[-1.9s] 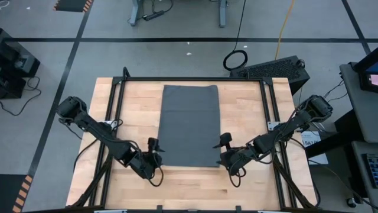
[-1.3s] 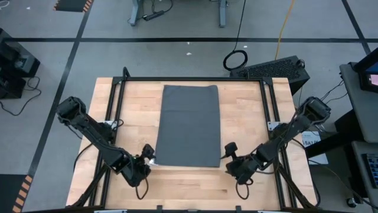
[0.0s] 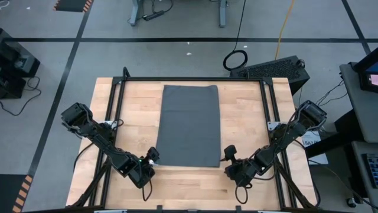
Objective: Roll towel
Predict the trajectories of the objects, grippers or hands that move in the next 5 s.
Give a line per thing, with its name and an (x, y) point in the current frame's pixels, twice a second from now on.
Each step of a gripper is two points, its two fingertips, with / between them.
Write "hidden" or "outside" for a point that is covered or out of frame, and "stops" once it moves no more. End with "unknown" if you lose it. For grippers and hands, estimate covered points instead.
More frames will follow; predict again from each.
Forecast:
grey towel: (190, 126) (190, 126) (190, 126) (190, 126) (191, 125) (191, 125) (190, 128) (190, 134) (191, 136) stops
robot's left gripper: (159, 158)/(152, 166) (160, 157)/(155, 162) (159, 159)/(157, 162) (159, 161)/(159, 161) (160, 161)/(160, 162) (161, 163)/(161, 163) (162, 166)/(162, 166) (161, 175)/(161, 175) stops
robot's right gripper: (224, 171)/(220, 161) (222, 168)/(219, 158) (223, 169)/(218, 157) (222, 169)/(218, 157) (222, 168)/(217, 157) (220, 166)/(217, 160) (217, 165)/(217, 165) (217, 173)/(217, 173) (219, 183)/(218, 180) (227, 182)/(223, 173) (222, 182)/(218, 174)

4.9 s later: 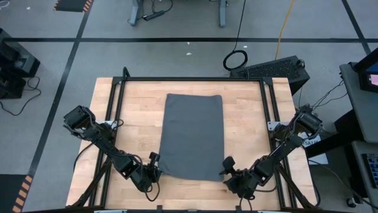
robot's left gripper: (161, 173)/(161, 173) (161, 173)/(161, 173) (162, 177)/(162, 177) (160, 181)/(160, 181) (161, 178)/(161, 179) (164, 173)/(163, 179) (164, 173)/(164, 177) (165, 177)/(165, 180) (165, 177)/(165, 180) (167, 178)/(166, 181) (168, 181)/(167, 184)
robot's right gripper: (223, 182)/(220, 174) (221, 180)/(220, 177) (221, 182)/(221, 182) (221, 183)/(221, 183) (221, 182)/(221, 182) (221, 181)/(221, 181) stops

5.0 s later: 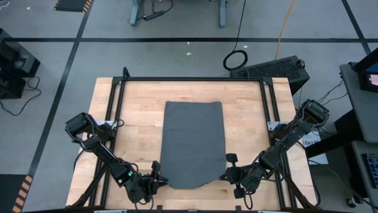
robot's left gripper: (168, 181)/(167, 184) (167, 180)/(164, 187) (157, 178)/(154, 186) (161, 182)/(161, 183) (162, 190)/(162, 190) (164, 187)/(162, 192) (161, 190)/(157, 196) (165, 190)/(160, 193) (167, 188)/(163, 189) (166, 191)/(165, 191) (168, 182)/(168, 182)

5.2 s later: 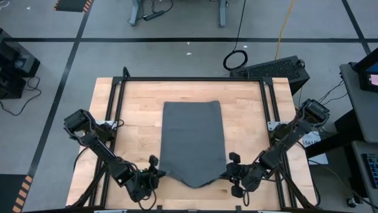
robot's left gripper: (166, 174)/(166, 175) (165, 180)/(165, 180) (161, 166)/(161, 166) (163, 168)/(163, 168) (162, 170)/(162, 171) (163, 179)/(163, 179) (163, 186)/(163, 187) (161, 181)/(161, 181) (161, 149)/(161, 149) (159, 142)/(159, 143) (162, 156)/(162, 156)
robot's right gripper: (220, 177)/(220, 177) (225, 186)/(225, 186) (224, 167)/(224, 167) (223, 167)/(223, 167) (222, 168)/(222, 168) (224, 179)/(224, 179) (224, 181)/(224, 181) (223, 180)/(223, 180) (223, 152)/(223, 152) (220, 141)/(221, 141) (219, 152)/(219, 152)

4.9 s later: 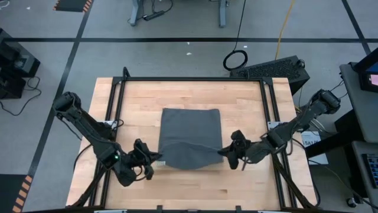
grey towel: (190, 140) (194, 134) (194, 132) (194, 131) (195, 132) (195, 132) (196, 133) (197, 139) (197, 148) stops
robot's left gripper: (162, 154)/(162, 154) (166, 141)/(166, 141) (163, 125)/(163, 125) (164, 127)/(164, 127) (164, 120)/(164, 120) (172, 144)/(172, 145) (166, 149)/(166, 149) (172, 159)/(172, 159) (168, 159)/(168, 159) (163, 144)/(163, 144) (171, 160)/(171, 160)
robot's right gripper: (218, 151)/(218, 151) (226, 132)/(226, 132) (223, 121)/(223, 121) (221, 120)/(221, 120) (221, 108)/(221, 108) (231, 136)/(231, 136) (233, 136)/(233, 136) (239, 147)/(239, 147) (237, 151)/(237, 151) (223, 130)/(223, 130) (228, 139)/(228, 139)

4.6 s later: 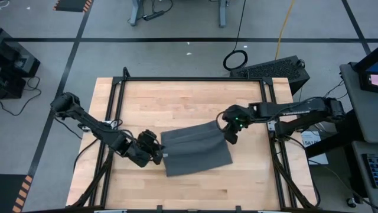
robot's left gripper: (164, 146)/(164, 146) (168, 154)/(168, 154) (166, 143)/(166, 143) (167, 141)/(167, 141) (166, 140)/(166, 141) (162, 140)/(165, 143) (161, 135)/(165, 140) (166, 133)/(170, 136) (165, 133)/(169, 137) (167, 137)/(171, 140) (164, 140)/(166, 143)
robot's right gripper: (223, 130)/(223, 130) (226, 133)/(226, 133) (223, 124)/(223, 124) (221, 121)/(221, 121) (219, 119)/(220, 117) (221, 121)/(223, 117) (217, 128)/(218, 125) (211, 128)/(211, 125) (214, 131)/(214, 127) (216, 135)/(215, 132) (212, 132)/(212, 128)

